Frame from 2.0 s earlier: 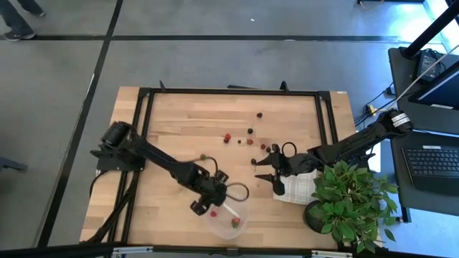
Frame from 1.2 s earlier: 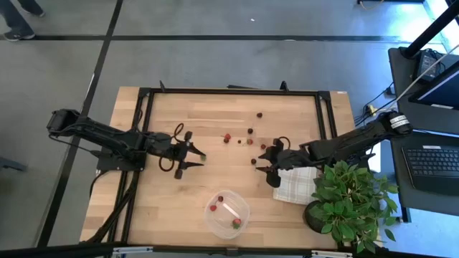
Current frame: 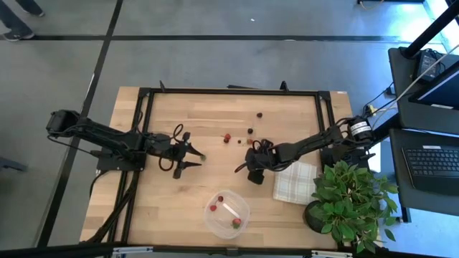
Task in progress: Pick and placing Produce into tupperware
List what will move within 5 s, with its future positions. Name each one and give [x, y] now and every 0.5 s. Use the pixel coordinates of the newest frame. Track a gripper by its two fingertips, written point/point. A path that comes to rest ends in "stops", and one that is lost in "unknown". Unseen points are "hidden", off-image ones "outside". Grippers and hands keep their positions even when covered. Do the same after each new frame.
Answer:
robot's right gripper: [251, 166]/[254, 156] [252, 164]/[256, 155] [252, 166]/[256, 157] [253, 165]/[255, 159] [253, 164]/[255, 159] [244, 166]/[246, 161] [225, 191]/[225, 185] [224, 208]/[224, 202] [228, 207]/[227, 201] [229, 212]/[228, 207] [229, 212]/[229, 206]

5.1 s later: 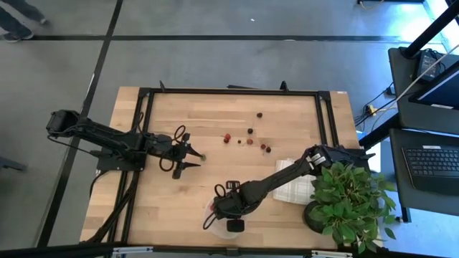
small strawberry: [203, 157] [203, 157] [203, 157] [203, 157] [203, 157] [203, 157] [203, 157] [203, 157] [204, 159] [210, 171] [218, 195]
robot's left gripper: [202, 157]/[201, 165] [202, 157]/[201, 165] [202, 157]/[200, 165] [201, 158]/[199, 166] [203, 154]/[201, 162] [207, 156]/[205, 164] [207, 154]/[206, 161] [206, 157]/[206, 159] [206, 159]/[206, 159] [215, 171]/[215, 171] [217, 201]/[217, 201]
robot's right gripper: [229, 213]/[229, 206] [228, 213]/[228, 206] [233, 196]/[233, 189] [250, 172]/[250, 168] [256, 165]/[257, 163] stops

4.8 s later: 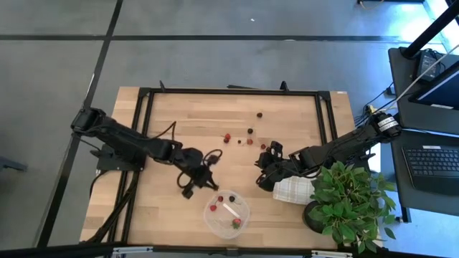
small strawberry: [216, 188] [220, 207] [223, 216] stops
robot's left gripper: [217, 190]/[217, 190] [219, 219]/[219, 219] [225, 217]/[225, 217] [224, 215]/[224, 215] [225, 214]/[225, 214] [225, 214]/[225, 215] [227, 205]/[223, 210] [206, 163]/[205, 168] [175, 149]/[177, 156] [171, 149]/[175, 158] [168, 153]/[172, 160]

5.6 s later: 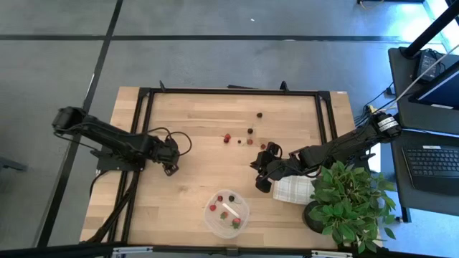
robot's left gripper: [168, 155]/[173, 162] [169, 156]/[174, 163] [170, 159]/[172, 162] [170, 160]/[171, 162] [183, 167]/[183, 168] [209, 185]/[208, 186] [220, 198]/[219, 199] [221, 205]/[220, 206] [222, 202]/[221, 205] stops

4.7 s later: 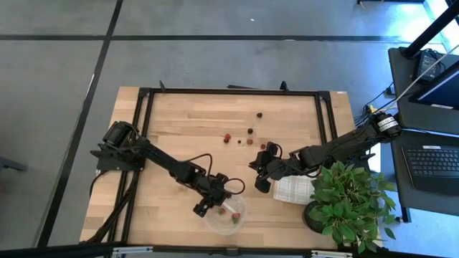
robot's left gripper: [223, 202]/[221, 205] [224, 200]/[220, 207] [225, 199]/[220, 207] [218, 174]/[212, 183] [208, 147]/[205, 156] [202, 145]/[200, 153] stops
robot's right gripper: [249, 167]/[250, 165] [249, 167]/[250, 165] [249, 167]/[250, 165] [248, 167]/[249, 165] [247, 157]/[248, 155] [247, 149]/[248, 147] [253, 153]/[261, 144] [265, 150]/[273, 141] [267, 154]/[273, 144] stops

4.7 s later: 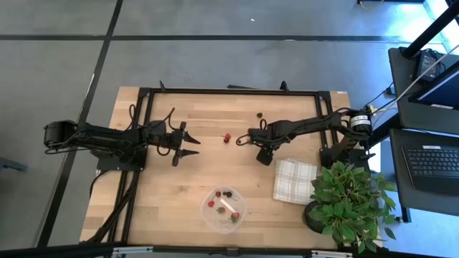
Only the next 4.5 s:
robot's right gripper: [266, 152]/[271, 142] [267, 154]/[273, 144] [268, 153]/[271, 146] [268, 151]/[270, 147] [259, 159]/[261, 155] [230, 183]/[230, 178] [225, 201]/[224, 197] stops

